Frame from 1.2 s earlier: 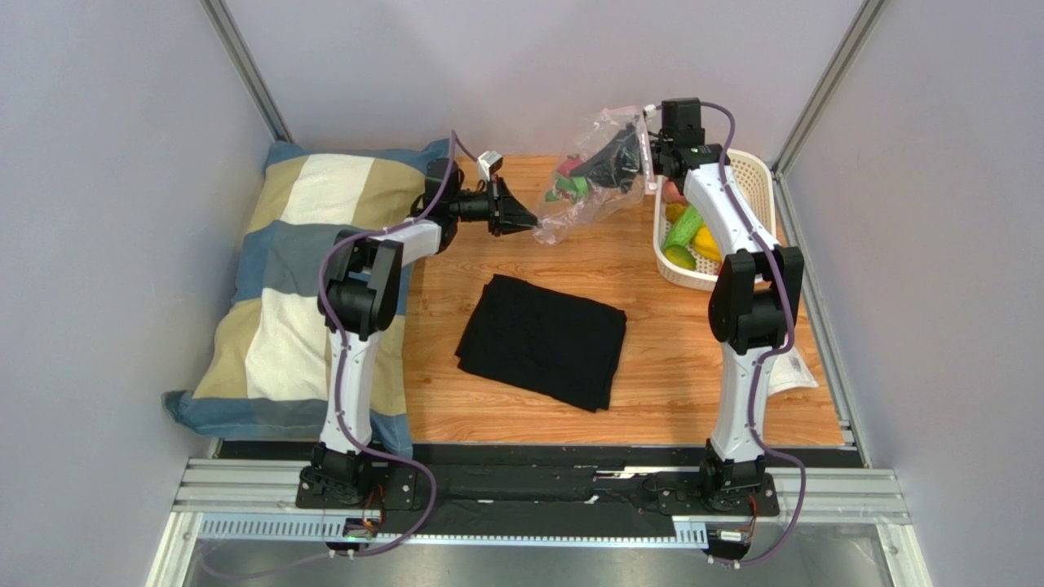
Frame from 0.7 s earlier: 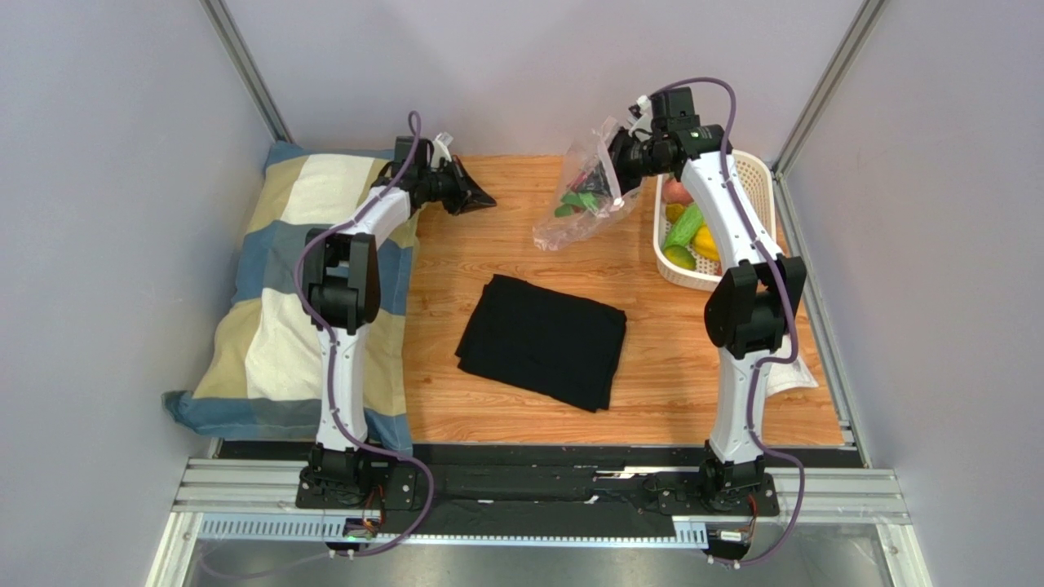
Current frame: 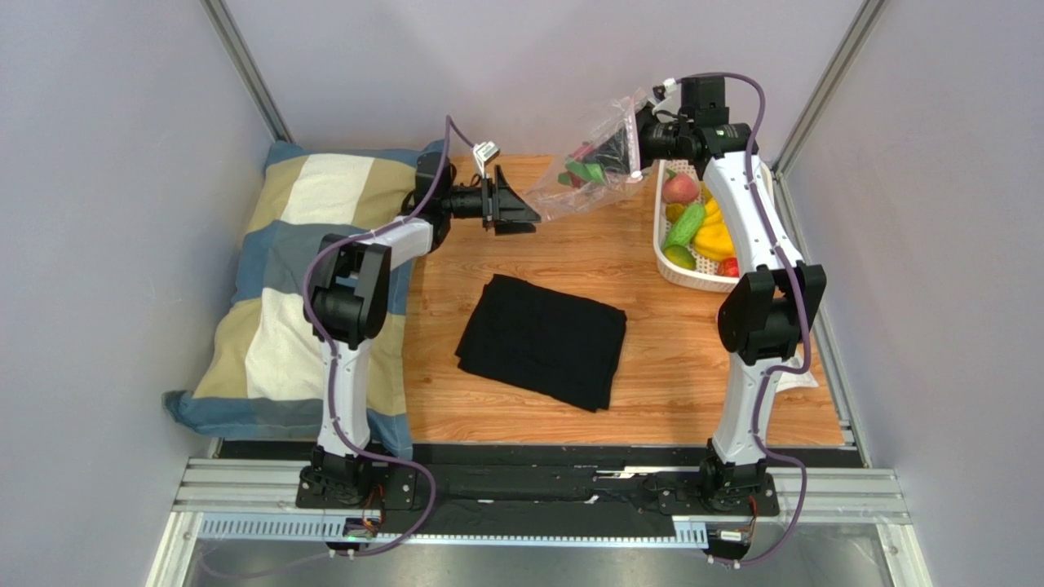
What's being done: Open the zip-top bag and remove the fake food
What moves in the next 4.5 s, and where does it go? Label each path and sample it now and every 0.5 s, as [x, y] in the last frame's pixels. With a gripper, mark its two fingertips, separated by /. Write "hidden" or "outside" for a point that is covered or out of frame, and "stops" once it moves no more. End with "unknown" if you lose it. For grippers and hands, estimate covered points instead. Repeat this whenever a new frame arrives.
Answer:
clear zip-top bag: [590, 165] [587, 171] [558, 183] [533, 194] [526, 200] [514, 207] stops
red and green fake dragon fruit: [581, 166] [576, 177] [580, 185] [588, 189] [601, 185] [660, 183] [718, 202] [708, 222] [705, 230] [705, 230]
robot's left gripper: [533, 227]/[538, 217] [545, 218]/[545, 217] [513, 212]/[513, 212] [483, 224]/[484, 224] [464, 242]/[489, 230] [477, 241]/[501, 234] [514, 261]/[538, 262] [499, 258]/[530, 263] [472, 280]/[513, 291] unknown
robot's right gripper: [585, 160]/[585, 160] [574, 176]/[574, 176] [580, 172]/[580, 172] [590, 178]/[590, 178] [591, 173]/[591, 173] [667, 166]/[667, 166] [705, 211]/[705, 211] [707, 241]/[741, 267] [636, 278]/[689, 284] unknown

